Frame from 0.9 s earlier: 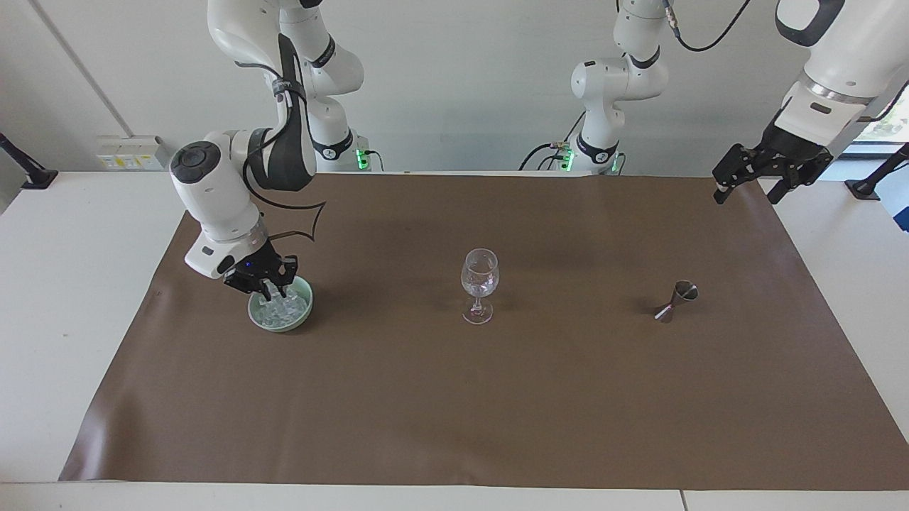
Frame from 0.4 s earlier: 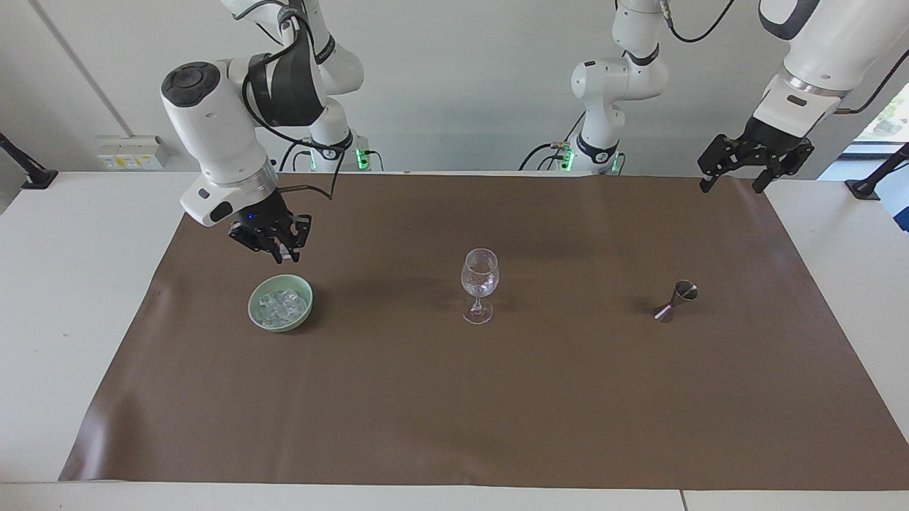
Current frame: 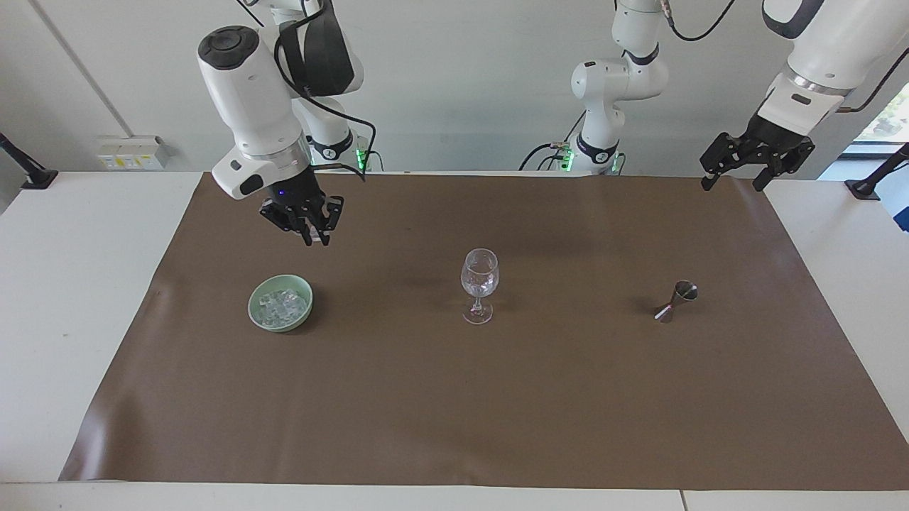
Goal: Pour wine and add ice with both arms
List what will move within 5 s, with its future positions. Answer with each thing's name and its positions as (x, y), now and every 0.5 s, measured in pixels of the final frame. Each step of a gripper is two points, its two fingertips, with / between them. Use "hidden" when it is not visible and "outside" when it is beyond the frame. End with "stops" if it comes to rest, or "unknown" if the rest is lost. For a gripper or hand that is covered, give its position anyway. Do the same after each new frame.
clear ice cube: (317, 241) (368, 230) (414, 235) (446, 241) (473, 248) (484, 257) (484, 257) (484, 257) (483, 264) (481, 279) (480, 285)
robot's right gripper: (314, 242)/(328, 241) (364, 231)/(377, 231) (412, 236)/(425, 237) (454, 241)/(467, 241) (470, 254)/(483, 254) (478, 259)/(491, 259) (479, 258)/(492, 259) (479, 259)/(492, 259) (479, 259)/(492, 259) (474, 259)/(496, 259) (454, 257)/(499, 258)

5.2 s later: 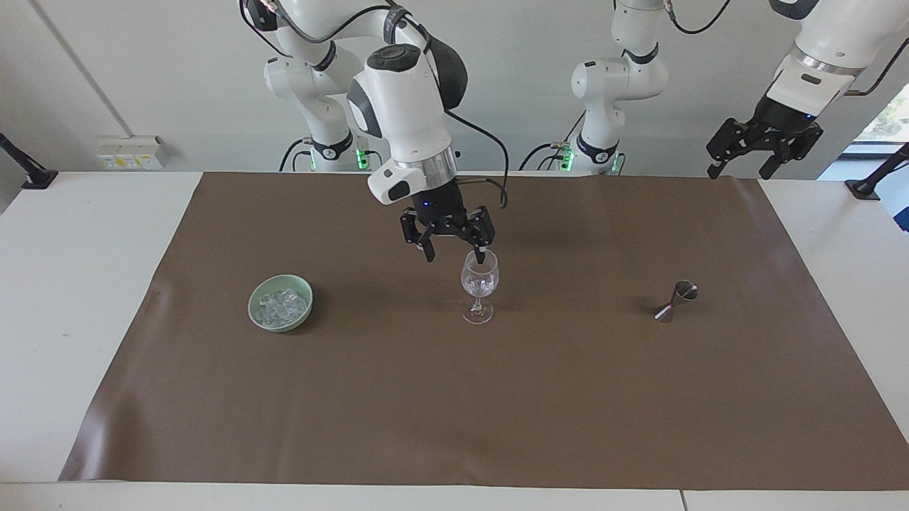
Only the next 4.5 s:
robot's right gripper: (432, 260)/(478, 261) (353, 265)/(403, 267) (274, 245)/(326, 250) (238, 192)/(290, 197) (199, 165)/(249, 170) stops

